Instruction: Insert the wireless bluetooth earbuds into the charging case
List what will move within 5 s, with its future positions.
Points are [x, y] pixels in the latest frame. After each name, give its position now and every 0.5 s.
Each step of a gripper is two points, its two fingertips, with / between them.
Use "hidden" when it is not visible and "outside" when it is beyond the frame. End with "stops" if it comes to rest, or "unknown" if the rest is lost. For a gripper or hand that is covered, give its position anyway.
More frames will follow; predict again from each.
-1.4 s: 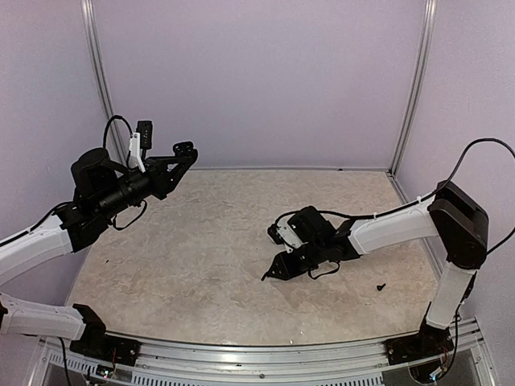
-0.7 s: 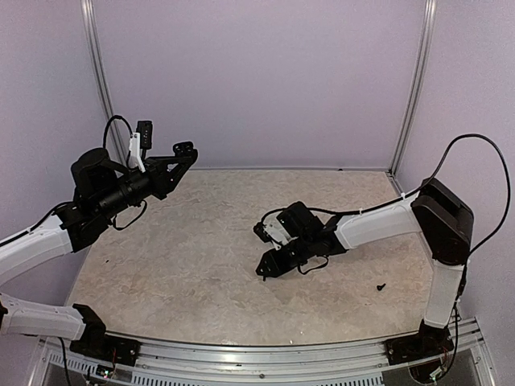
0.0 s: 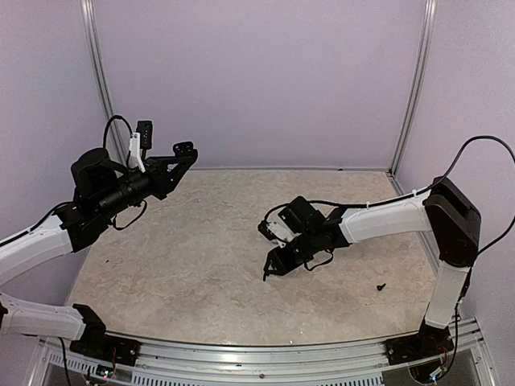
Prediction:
black charging case: [185, 151] [185, 151] [185, 151] [185, 151] [185, 152] [186, 152] [187, 153] [192, 157] [197, 161] [202, 165] [208, 170]
black earbud: [265, 277] [265, 277] [265, 277] [265, 278] [263, 283] [265, 283] hidden hidden hidden hidden [261, 188]
robot's left gripper: [185, 159]/[190, 160] [185, 159]/[189, 160] [185, 159]/[189, 160] [185, 159]/[190, 160] [186, 159]/[190, 160] [186, 159]/[190, 161] [187, 160]/[191, 161] [188, 161]/[193, 163] [190, 162]/[194, 164] [197, 167]/[200, 170] [208, 178]/[211, 182]
robot's right gripper: [266, 270]/[273, 267] [260, 272]/[266, 269] [263, 271]/[268, 268] [260, 273]/[265, 269] [255, 282]/[260, 276] [260, 281]/[267, 273] [265, 284]/[270, 277] [264, 283]/[269, 277] [263, 280]/[264, 277] [262, 217]/[262, 217] [266, 186]/[266, 186]

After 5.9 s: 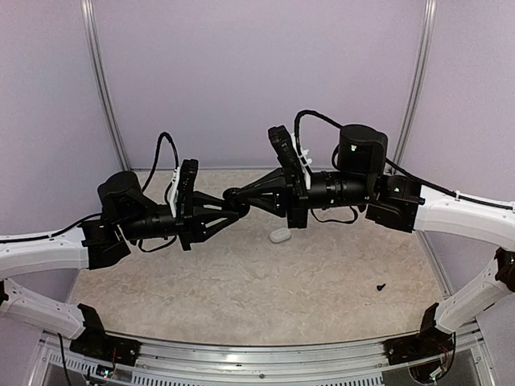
black charging case: [236, 202] [235, 200] [234, 196] [232, 197] [230, 196] [229, 196] [228, 197] [225, 197] [227, 201] stops
black earbud: [237, 198] [234, 196] [231, 194] [230, 194] [229, 194] [227, 195] [229, 197] [231, 200] [233, 202] [236, 234] [243, 301]
robot's left gripper: [236, 208]/[237, 215] [235, 205]/[237, 214] [234, 201]/[237, 210] [231, 202]/[234, 212] [230, 200]/[233, 210] [230, 200]/[232, 209] [229, 202]/[232, 211] [225, 201]/[228, 211] [225, 204]/[228, 215] stops
robot's right gripper: [239, 196]/[239, 196] [236, 194]/[236, 194] [234, 193]/[234, 192] [234, 194]/[234, 194] [233, 193]/[233, 192] [229, 192]/[229, 192] [230, 193]/[230, 193] [234, 198]/[234, 198] stops

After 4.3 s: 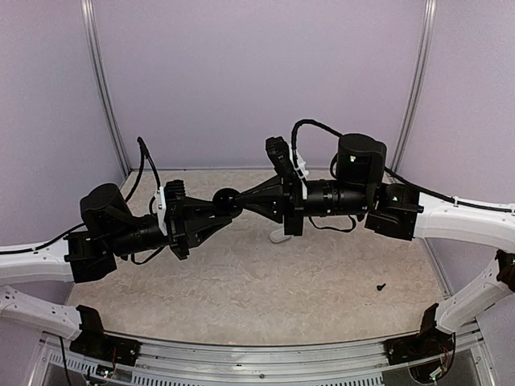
black charging case: [228, 203] [229, 202] [229, 201] [206, 184] [193, 178] [189, 180] [204, 225] [207, 243] [199, 231] [187, 218] [184, 216]
black earbud: [233, 203] [240, 269] [246, 331] [229, 340] stops
robot's left gripper: [227, 207]/[230, 218] [228, 207]/[231, 218] [227, 205]/[231, 215] [202, 188]/[207, 194] [191, 185]/[197, 189] [188, 183]/[193, 188] [205, 229]/[206, 241] [207, 246]/[208, 258] [199, 233]/[203, 244] [185, 218]/[189, 229] [183, 219]/[188, 229]
robot's right gripper: [237, 202]/[237, 202] [237, 202]/[237, 201] [241, 196]/[241, 196] [277, 241]/[279, 235] [260, 310]/[263, 294] [262, 328]/[264, 311] [267, 325]/[270, 308] [275, 314]/[280, 298] [251, 330]/[251, 316] [225, 333]/[228, 318] [230, 338]/[233, 322]

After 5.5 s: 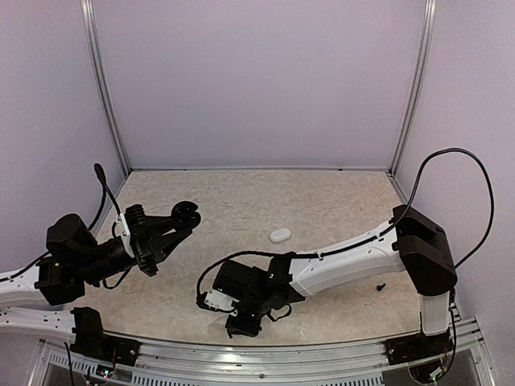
robot's right gripper: [232, 331]/[236, 317] [239, 310]/[244, 298] [240, 315]/[246, 304] [236, 314]/[242, 305] [231, 313]/[235, 304] [230, 310]/[237, 296] [227, 303]/[234, 290] [232, 305]/[237, 294] [237, 303]/[243, 293] [234, 306]/[238, 295] [231, 304]/[234, 297]

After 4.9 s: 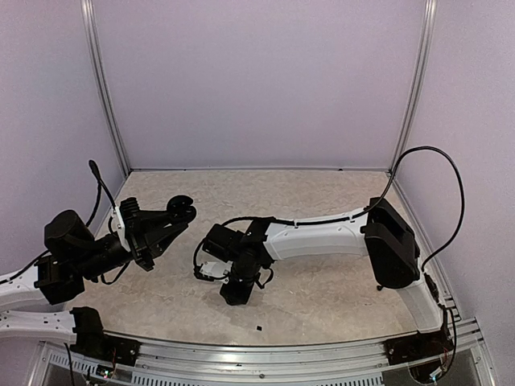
black charging case: [181, 209] [181, 208] [184, 198] [188, 191] [191, 190] [194, 192] [194, 195] [194, 197] stops
black earbud: hidden hidden [237, 215] [230, 187] [208, 180] [196, 192] [197, 196] [198, 198] [198, 201] stops
robot's left gripper: [181, 212]/[185, 222] [181, 211]/[185, 221] [183, 203]/[188, 211] [188, 196]/[193, 204] [193, 195]/[197, 202] [195, 197]/[199, 205] [196, 200]/[201, 208] [195, 201]/[200, 209] stops
robot's right gripper: [230, 304]/[234, 296] [233, 301]/[234, 298] [240, 248]/[241, 245] [236, 178]/[237, 177] [208, 183]/[209, 181] [200, 192]/[201, 190] [202, 196]/[202, 195] [202, 196]/[202, 196] [201, 200]/[201, 200] [202, 203]/[202, 203] [203, 204]/[203, 204]

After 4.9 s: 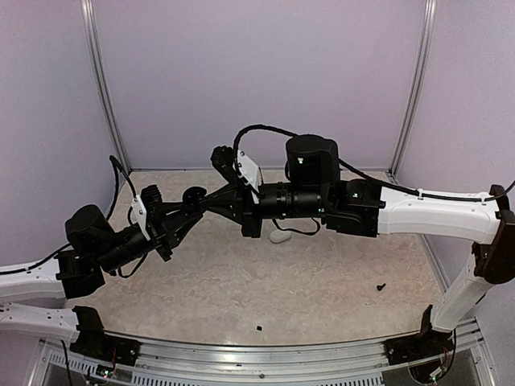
robot's right gripper: [202, 204]/[202, 204] [204, 207]/[206, 201] [206, 210]/[210, 198] [207, 211]/[208, 205] [205, 212]/[206, 209] [205, 209]/[206, 207] [206, 205]/[207, 203] [203, 207]/[204, 205] [199, 214]/[201, 206] [203, 213]/[206, 201] [240, 193]/[251, 173]

